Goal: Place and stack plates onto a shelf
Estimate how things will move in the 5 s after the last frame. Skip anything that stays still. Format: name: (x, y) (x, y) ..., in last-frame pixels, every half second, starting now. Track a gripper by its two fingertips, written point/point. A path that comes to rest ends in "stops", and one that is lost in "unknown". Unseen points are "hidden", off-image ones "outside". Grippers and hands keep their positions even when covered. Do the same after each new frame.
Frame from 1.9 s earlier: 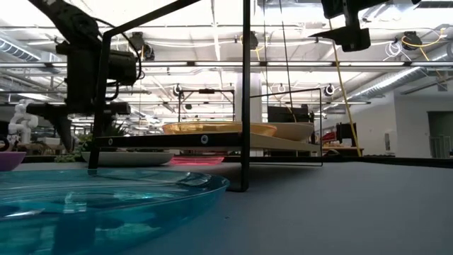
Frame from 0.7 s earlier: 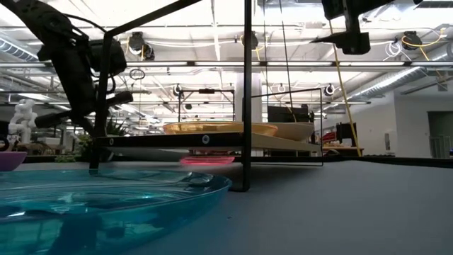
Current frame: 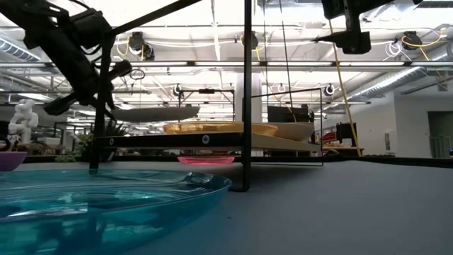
pale green plate: (155, 114) (173, 84) (179, 43) (176, 35) (187, 35) (211, 48) (225, 64) (228, 71) (231, 73) (234, 74) (243, 75)
robot's left gripper: (120, 120)/(121, 119) (140, 98)/(141, 97) (150, 60)/(150, 59) (146, 38)/(147, 37) (150, 54)/(150, 54) (177, 64)/(178, 63) (185, 79)/(186, 78) (189, 83)/(190, 82) (189, 84)/(190, 84) (194, 77)/(198, 74) (203, 65)/(210, 55)
robot's right gripper: outside/(310, 40) outside/(312, 37) outside/(313, 36) outside/(309, 40) (289, 4)/(302, 39) (277, 7)/(294, 41) (278, 36)/(292, 56) (273, 58)/(287, 73) (273, 70)/(280, 77) (279, 78)/(279, 78) (283, 82)/(283, 82)

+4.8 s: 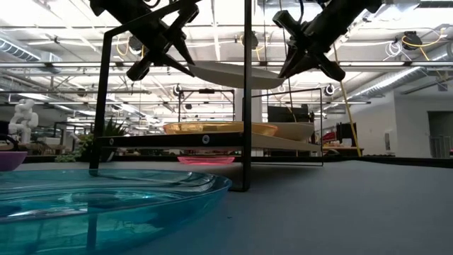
pale green plate: (236, 75) (253, 74) (266, 76) (268, 85) (264, 93) (267, 107) (268, 111) (267, 119) (267, 124) stops
robot's left gripper: (196, 74)/(199, 71) (202, 68)/(216, 44) (198, 63)/(213, 37) (198, 64)/(213, 38) (196, 67)/(211, 42) (193, 71)/(209, 47) (193, 71)/(209, 46) (192, 71)/(209, 47) (188, 76)/(206, 52) (188, 76)/(206, 52) (189, 73)/(206, 47)
robot's right gripper: (280, 80)/(281, 80) (285, 82)/(285, 82) (309, 80)/(309, 80) (315, 94)/(315, 94) (309, 103)/(309, 103) (309, 115)/(309, 115) (311, 122)/(311, 122) (308, 120)/(312, 123) (311, 110)/(316, 113) (297, 84)/(300, 88) (295, 83)/(295, 83)

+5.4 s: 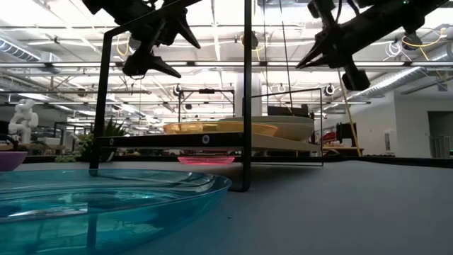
robot's left gripper: (181, 76)/(198, 47) (157, 47)/(169, 9) (92, 6)/outside outside outside (60, 120)/(52, 79) (65, 159)/(64, 138) (55, 175)/(53, 158) (24, 189)/(16, 166) (20, 192)/(14, 180) (25, 187)/(23, 184)
robot's right gripper: (298, 68)/(298, 68) (310, 47)/(310, 47) (320, 34)/(320, 34) (353, 5)/(353, 5) outside outside stops

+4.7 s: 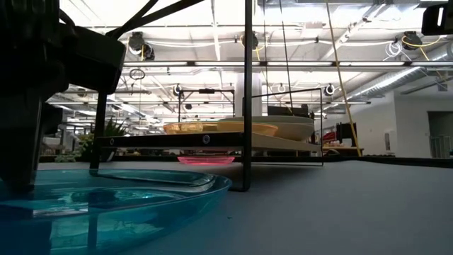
translucent blue plate: (93, 210) (91, 208) (117, 74) hidden hidden hidden hidden hidden (207, 15) (204, 40) (206, 57)
robot's left gripper: (21, 192)/(16, 184) (27, 184)/(27, 184) (49, 122)/(49, 122) outside outside outside outside (188, 6)/(188, 6) (180, 35)/(180, 35) (173, 57)/(173, 57) (177, 72)/(177, 72)

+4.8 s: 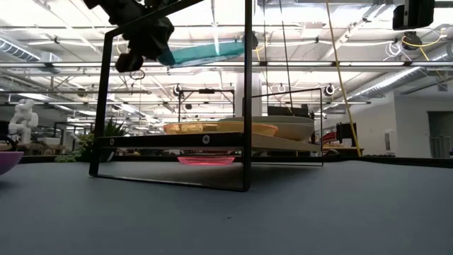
translucent blue plate: (203, 53) (211, 62) (218, 71) (218, 71) (217, 92) (214, 106) (211, 111) (207, 94) (190, 120) (200, 108) (210, 96)
translucent orange plate: (220, 130) (220, 130) (220, 130) (220, 130) (220, 130) (207, 128) (190, 127) (189, 127) (190, 127) (194, 128) (197, 128)
robot's left gripper: (174, 66)/(174, 66) (180, 78)/(180, 77) (183, 83)/(183, 83) (186, 85)/(186, 84) (185, 100)/(185, 100) (180, 109)/(181, 109) (182, 118)/(182, 118) (174, 107)/(174, 107) (167, 125)/(167, 125) (178, 123)/(179, 123) (180, 107)/(180, 107)

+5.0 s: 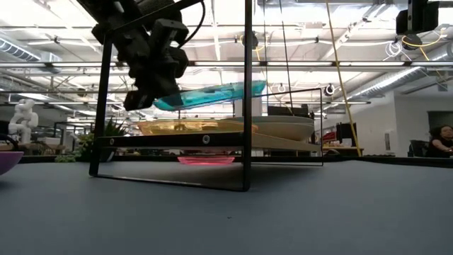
translucent blue plate: (210, 96) (200, 108) (195, 119) (195, 126) stops
robot's left gripper: (180, 107)/(180, 107) (166, 115)/(166, 115) (166, 118)/(168, 115) (166, 118)/(170, 114) (140, 112)/(144, 108) (107, 107)/(109, 102) (52, 107)/(49, 100) (24, 102)/outside (20, 112)/outside outside outside

